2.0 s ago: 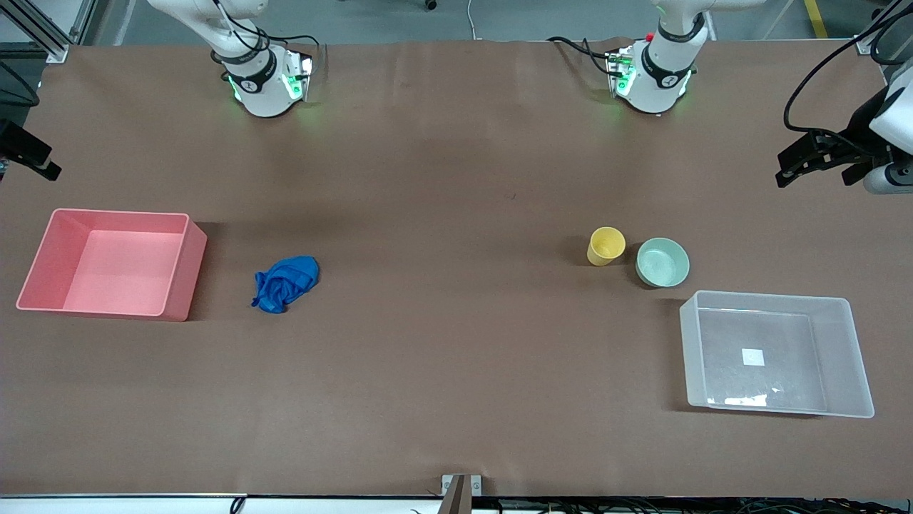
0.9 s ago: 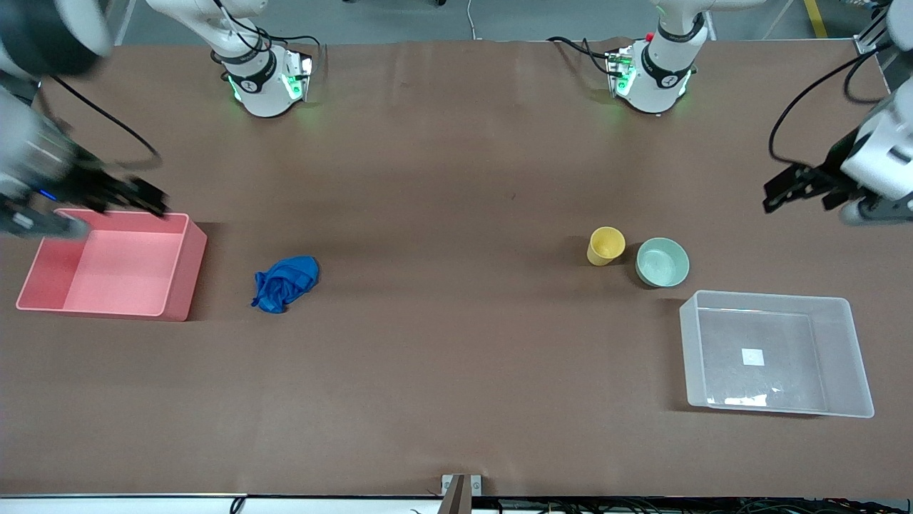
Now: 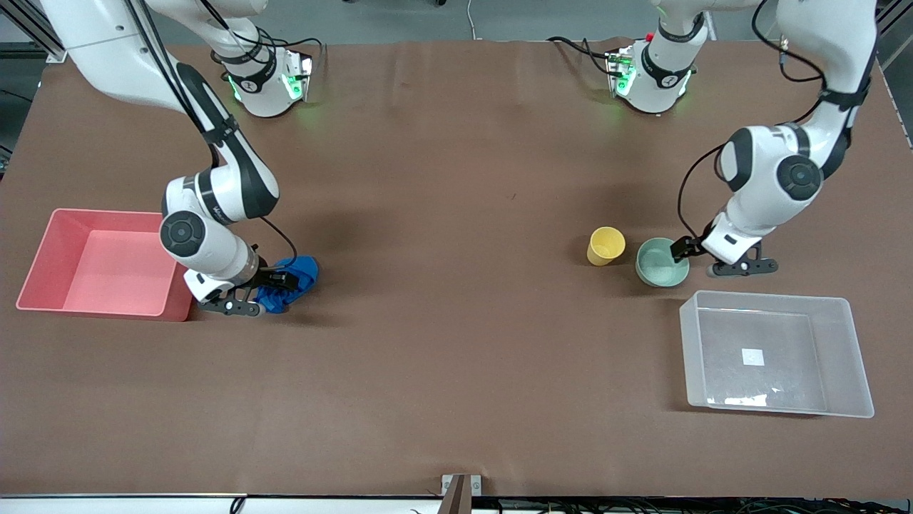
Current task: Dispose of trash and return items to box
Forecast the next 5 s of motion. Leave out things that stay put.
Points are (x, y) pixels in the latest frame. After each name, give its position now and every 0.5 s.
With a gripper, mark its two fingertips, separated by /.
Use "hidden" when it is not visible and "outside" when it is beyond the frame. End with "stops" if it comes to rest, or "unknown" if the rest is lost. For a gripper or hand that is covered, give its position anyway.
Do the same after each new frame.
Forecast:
crumpled blue cloth: (285, 283) (283, 279) (281, 275) (256, 261) (109, 230) (117, 250) (137, 259) (151, 266) stops
mint green bowl: (662, 263) (665, 258) (667, 253) (687, 250) (736, 297) (761, 337) (749, 351) (738, 361) stops
robot's left gripper: (677, 260)/(714, 258) (668, 265)/(697, 264) (678, 266)/(681, 266) (709, 252)/(710, 252) (760, 300)/(762, 299) (783, 341)/(785, 341) (766, 355)/(768, 355) (760, 366)/(766, 366) (792, 365)/(828, 364) (829, 269)/(885, 271) (796, 199)/(855, 200)
robot's right gripper: (253, 283)/(290, 288) (261, 287)/(294, 290) (278, 291)/(287, 292) (239, 267)/(249, 269) (87, 238)/(100, 238) (93, 257)/(103, 256) (133, 266)/(143, 266) (105, 262)/(142, 258) (40, 231)/(91, 235) (10, 177)/(68, 189) outside/(57, 181)

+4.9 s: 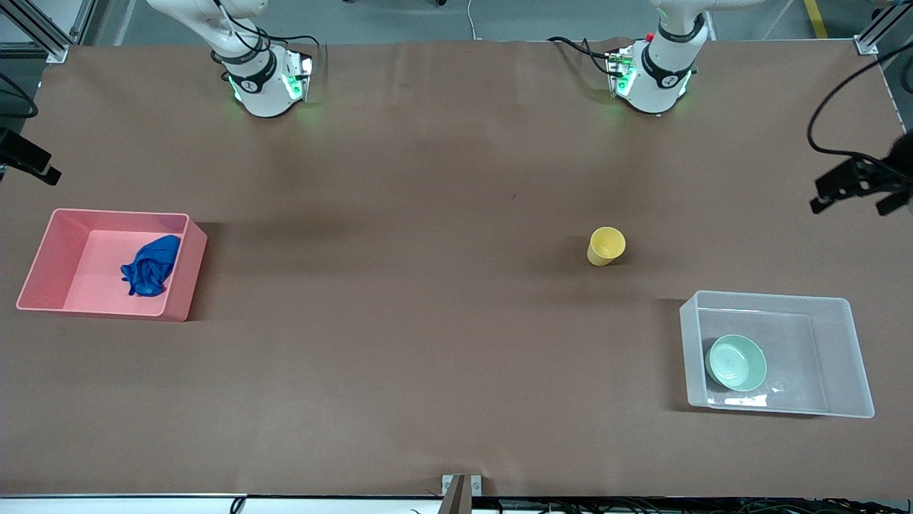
yellow cup: (606, 246) (606, 246) (606, 246) (606, 246) (609, 250) (638, 275) (693, 315) (740, 345) stops
robot's left gripper: (813, 209)/(873, 211) (766, 188)/(821, 190) (662, 217)/(707, 223) (602, 240)/(637, 248) (608, 247)/(620, 250) (629, 266)/(631, 266) (712, 321)/(713, 321) (768, 354)/(770, 354) (752, 350)/(755, 350) (755, 355)/(788, 357) (770, 298)/(820, 301)

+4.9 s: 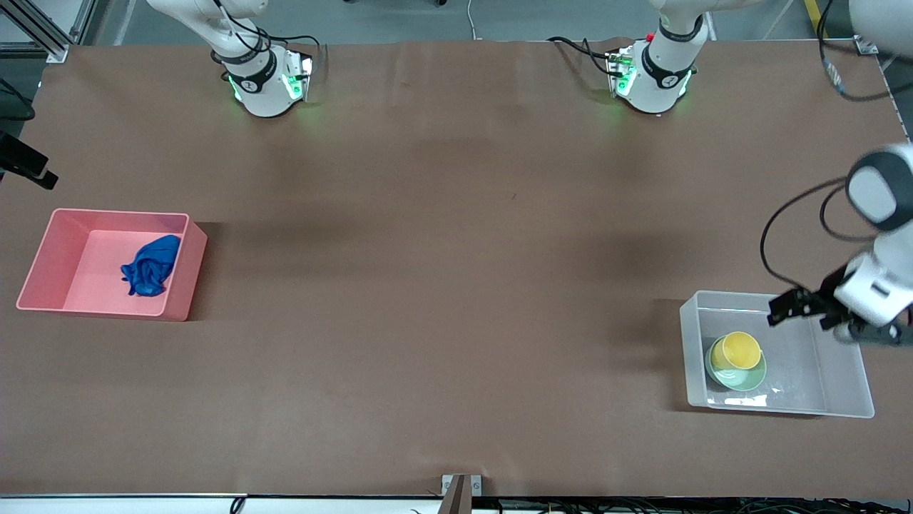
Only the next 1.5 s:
robot's left gripper: (771, 322)/(820, 326) (775, 229)/(828, 233) (826, 184)/(891, 189) (813, 190)/(874, 191)

